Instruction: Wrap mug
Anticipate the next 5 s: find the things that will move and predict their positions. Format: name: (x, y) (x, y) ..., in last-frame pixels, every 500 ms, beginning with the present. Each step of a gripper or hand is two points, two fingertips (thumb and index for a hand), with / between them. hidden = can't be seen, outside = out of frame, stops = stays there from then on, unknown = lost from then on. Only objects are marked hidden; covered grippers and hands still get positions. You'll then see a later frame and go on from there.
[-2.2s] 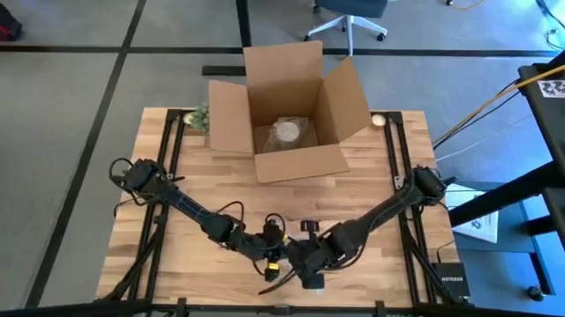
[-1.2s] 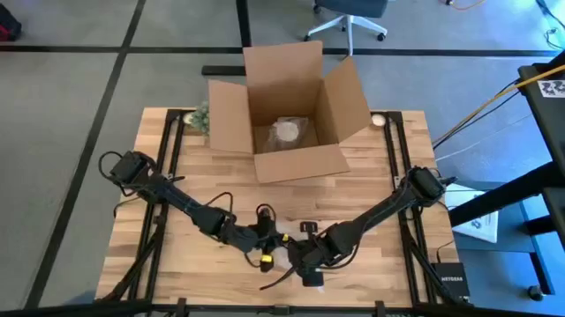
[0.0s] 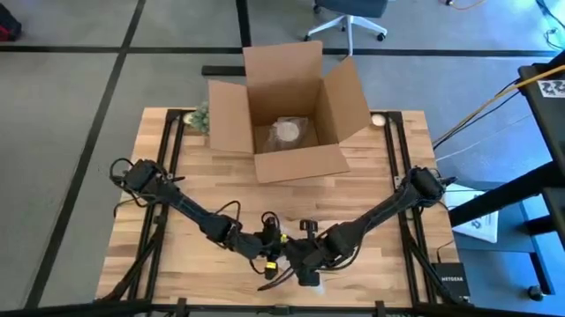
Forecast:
left gripper: (294, 253)/(294, 248) (294, 253)/(294, 248) (294, 253)/(294, 248) (294, 253)/(294, 248) (294, 253)/(294, 248) (294, 253)/(294, 248) (293, 252)/(292, 247) (289, 241)/(286, 232) (296, 243)/(294, 235) (297, 249)/(297, 243) (297, 251)/(297, 247)

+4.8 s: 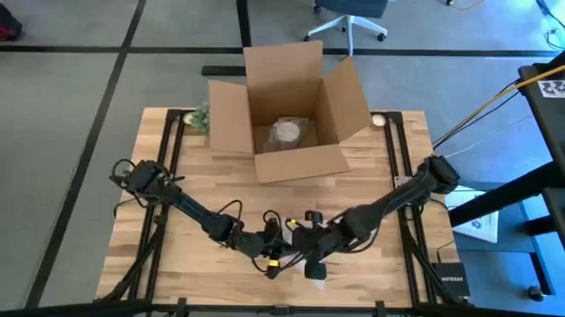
mug in bubble wrap: (304, 249) (302, 247) (302, 247) (302, 247) (303, 247) (303, 247) (304, 247) (304, 247) (305, 251) (308, 257) (310, 262)
left gripper: (297, 252)/(297, 247) (297, 251)/(297, 247) (297, 250)/(297, 245) (297, 250)/(297, 246) (297, 251)/(297, 247) (297, 252)/(297, 248) (298, 253)/(298, 248) (275, 257)/(275, 253) (266, 260)/(266, 256) (262, 262)/(261, 258) (257, 264)/(256, 261)
right gripper: (299, 252)/(299, 240) (295, 255)/(295, 243) (293, 253)/(293, 241) (295, 251)/(295, 240) (297, 250)/(297, 240) (299, 249)/(299, 241) (300, 248)/(300, 242) (298, 250)/(296, 244) (299, 253)/(297, 247) (301, 257)/(299, 251) (303, 262)/(301, 255)
human hand on the left: outside outside outside outside outside outside (75, 216)/(66, 227) (102, 137)/(98, 149) (152, 98)/(148, 108) (206, 68)/(202, 77) (261, 39)/(256, 46)

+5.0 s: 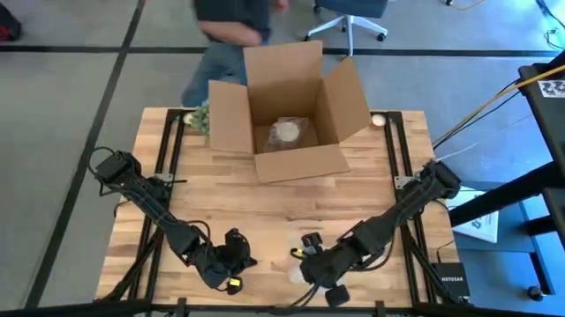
mug in bubble wrap: (310, 262) (301, 223) (295, 159) (291, 107) (282, 120) (273, 121) (270, 122) stops
mug in bubble wrap: (287, 134) (287, 134) (287, 134) (287, 134) (287, 134) hidden (275, 137) stops
left gripper: (257, 264)/(256, 261) (259, 260)/(258, 257) (258, 247)/(257, 244) (255, 224)/(254, 220) (255, 214)/(254, 211) (255, 215)/(254, 211) (250, 211)/(249, 208) (237, 202)/(236, 199) (224, 197)/(224, 194) (222, 196)/(222, 194) (223, 189)/(223, 186)
right gripper: (303, 262)/(301, 255) (300, 235)/(299, 228) (293, 175)/(294, 169) (284, 113)/(286, 108) (274, 122)/(276, 117) (261, 127)/(264, 118) (269, 123)/(274, 109) (301, 140)/(304, 125) (336, 162)/(337, 153) (349, 169)/(350, 166) (348, 170)/(348, 168)
human hand on the left: (261, 39)/(256, 46) (308, 28)/(302, 38) (350, 22)/(343, 30) (378, 26)/(371, 32) (389, 30)/(383, 36) outside outside outside outside outside outside

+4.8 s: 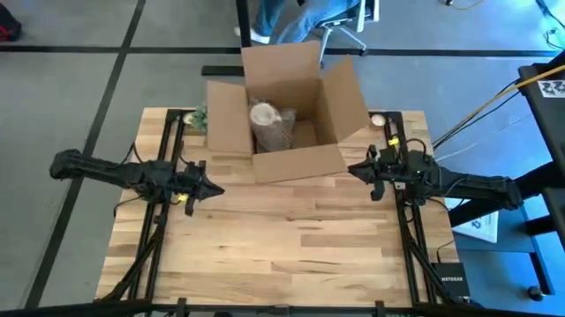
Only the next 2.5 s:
left gripper: (224, 192)/(224, 189) (222, 184)/(222, 181) (219, 176)/(219, 174) (218, 170)/(218, 167) (218, 182)/(218, 179) (220, 188)/(220, 185)

